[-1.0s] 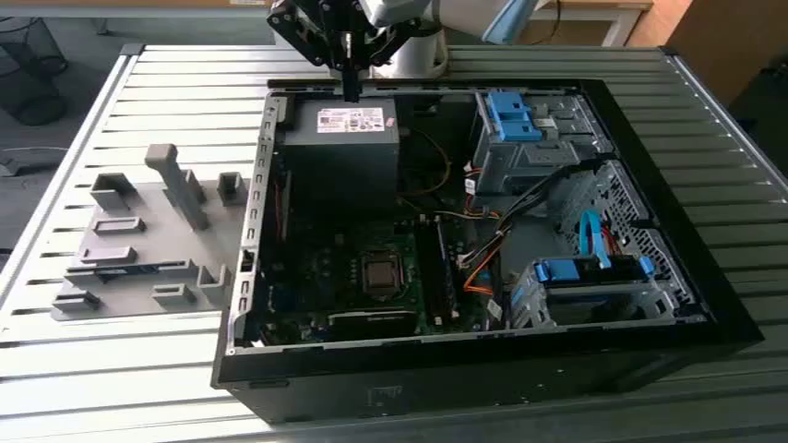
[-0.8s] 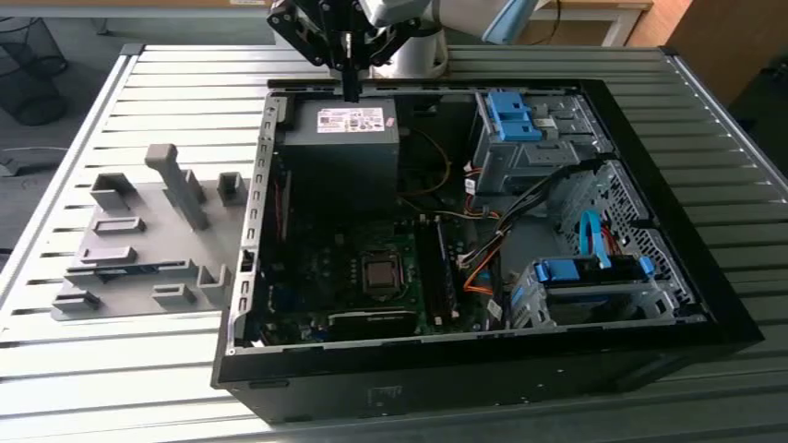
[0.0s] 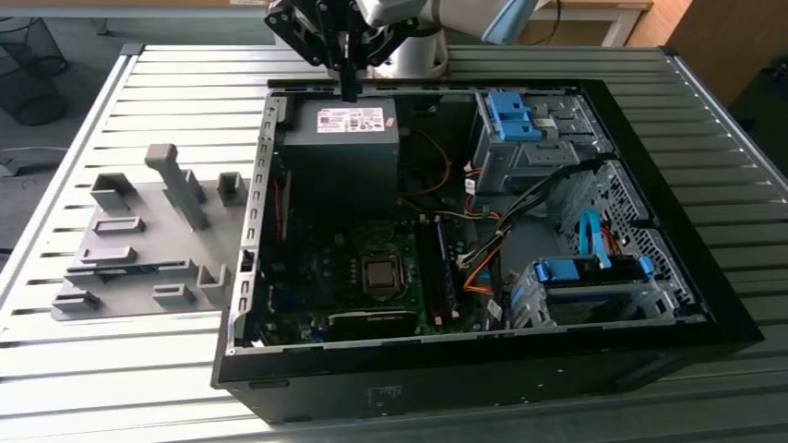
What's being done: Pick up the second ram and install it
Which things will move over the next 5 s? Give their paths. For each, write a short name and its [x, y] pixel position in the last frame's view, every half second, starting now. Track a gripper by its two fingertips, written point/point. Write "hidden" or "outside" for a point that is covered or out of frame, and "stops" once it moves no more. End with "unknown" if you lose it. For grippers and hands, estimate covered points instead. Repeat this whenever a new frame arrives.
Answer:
gripper: [351, 99]/[350, 99] [349, 99]/[348, 99] [348, 99]/[348, 99] [347, 99]/[346, 99] [344, 99]/[343, 99] [342, 99]/[341, 99] [339, 99]/[339, 99] [337, 99]/[336, 99] [334, 99]/[334, 99] stops

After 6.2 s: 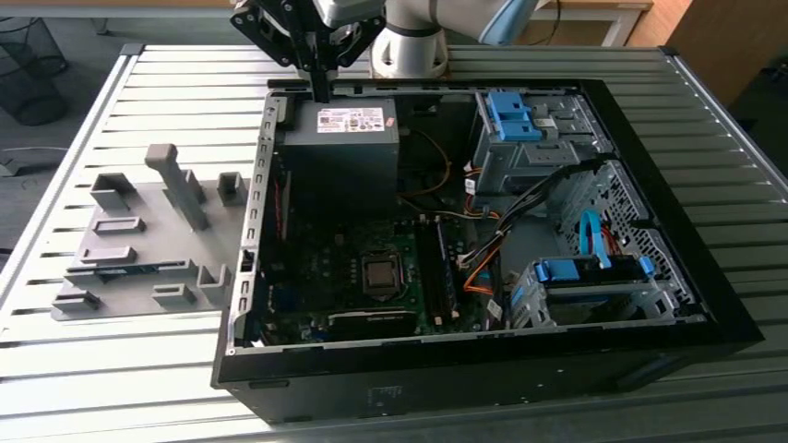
gripper: [324, 99]/[324, 99] [322, 99]/[322, 99] [320, 99]/[319, 99] [317, 100]/[317, 100] [315, 100]/[315, 100] [313, 100]/[313, 100] [312, 100]/[311, 100] [310, 100]/[310, 100] stops

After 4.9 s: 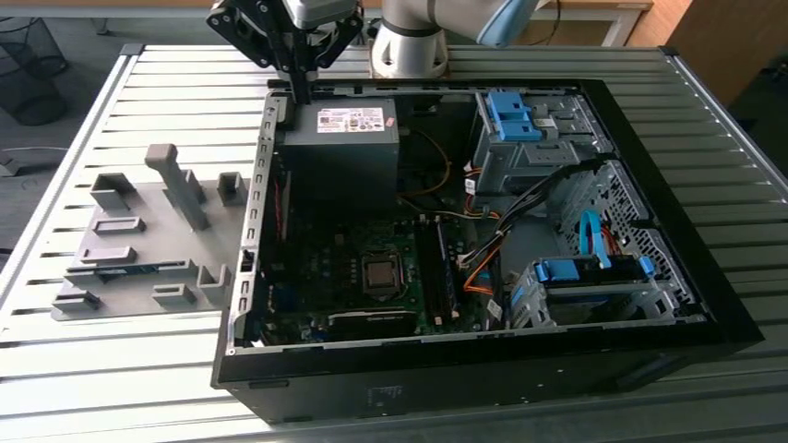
gripper: [305, 100]/[305, 100] [304, 100]/[304, 100] [303, 100]/[302, 100] [301, 100]/[300, 100] [298, 100]/[298, 100] [296, 101]/[295, 101] [294, 101]/[293, 101] [292, 101]/[291, 101] stops

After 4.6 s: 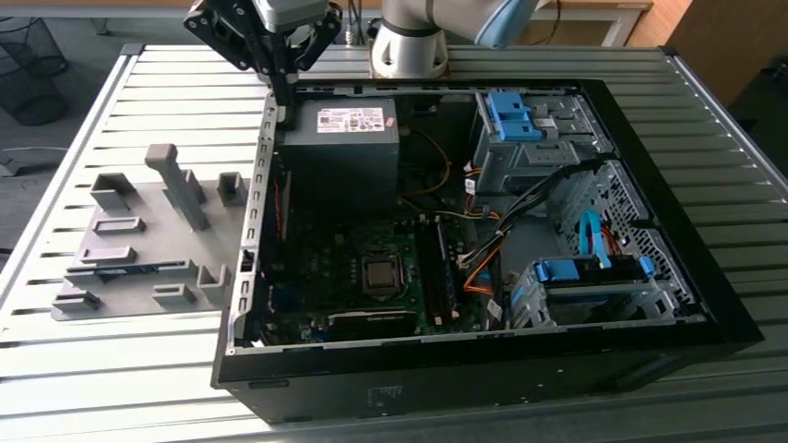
gripper: [288, 102]/[287, 102] [286, 102]/[285, 102] [284, 103]/[283, 103] [281, 103]/[281, 103] [279, 103]/[278, 103] [277, 104]/[276, 104] [274, 104]/[274, 104] [270, 105]/[269, 105] [265, 105]/[264, 105] [260, 106]/[259, 106] [255, 106]/[255, 106]

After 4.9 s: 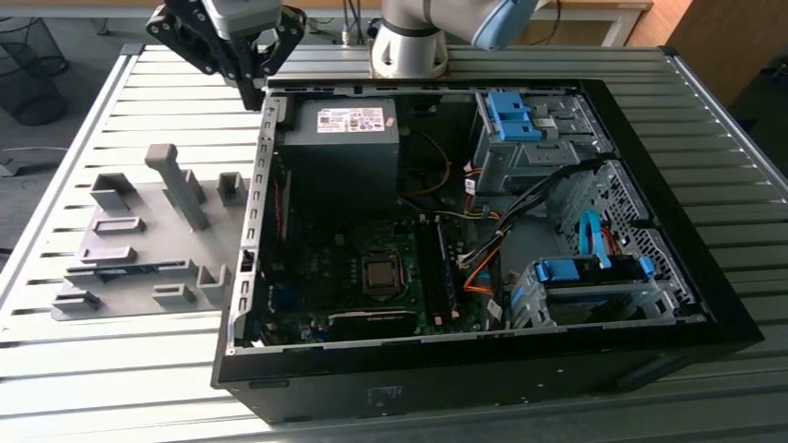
gripper: [256, 106]/[256, 106] [252, 107]/[251, 107] [248, 107]/[247, 107] [243, 108]/[243, 108] [239, 108]/[239, 108] [235, 109]/[235, 109] [231, 109]/[231, 109] [227, 109]/[227, 109] [224, 110]/[223, 110] [220, 110]/[219, 110] [216, 111]/[215, 111]

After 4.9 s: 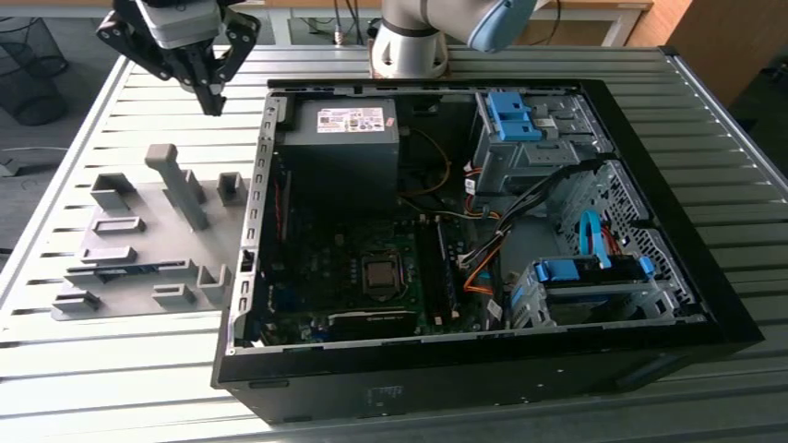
gripper: [217, 111]/[216, 111] [213, 111]/[213, 111] [209, 112]/[209, 112] [206, 112]/[205, 112] [202, 112]/[201, 112] [198, 113]/[198, 113] [195, 113]/[194, 113] [191, 114]/[190, 114] [187, 114]/[187, 114] [183, 114]/[182, 114] [178, 115]/[178, 115]

